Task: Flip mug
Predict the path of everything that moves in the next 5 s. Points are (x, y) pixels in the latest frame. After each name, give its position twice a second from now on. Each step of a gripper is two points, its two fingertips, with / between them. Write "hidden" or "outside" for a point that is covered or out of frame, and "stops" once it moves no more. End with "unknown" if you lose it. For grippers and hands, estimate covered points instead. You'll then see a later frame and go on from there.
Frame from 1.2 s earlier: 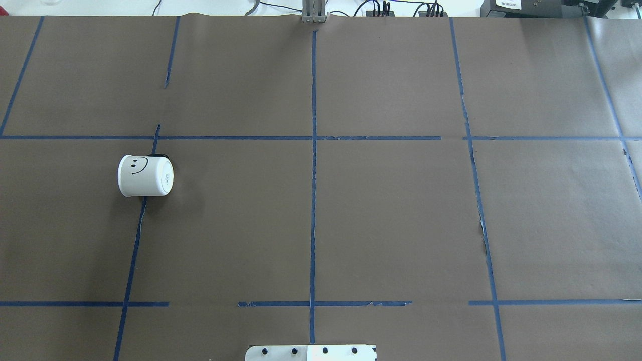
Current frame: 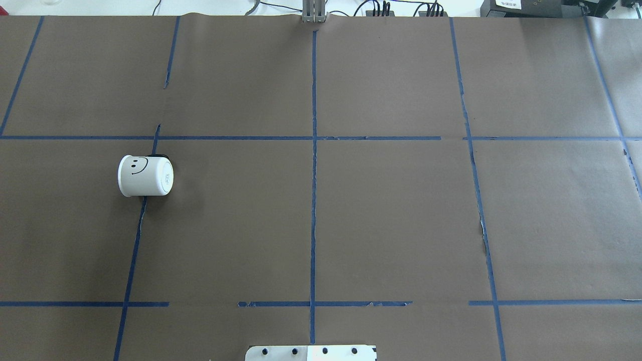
white smiley mug: (145, 175) (145, 175) (145, 175) (145, 175) (145, 175) (146, 176) (155, 172) (177, 159) (198, 145) (231, 142) (264, 150)
black robot gripper: outside outside outside (93, 174)/(89, 178) (118, 159)/(112, 166) (139, 164)/(135, 170) (159, 165)/(156, 169) (181, 150)/(177, 154) (202, 134)/(198, 138) (242, 129)/(236, 133) (279, 136)/(271, 142)

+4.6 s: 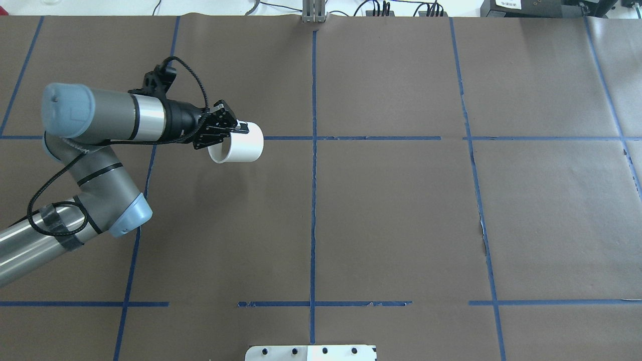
white smiley mug: (236, 142) (267, 151) (301, 176) (310, 181) stops
black robot gripper: (248, 128)/(242, 133) (283, 137)/(275, 143) (317, 164)/(309, 171) (329, 169)/(309, 181) (301, 141)/(254, 148) outside outside outside outside outside outside

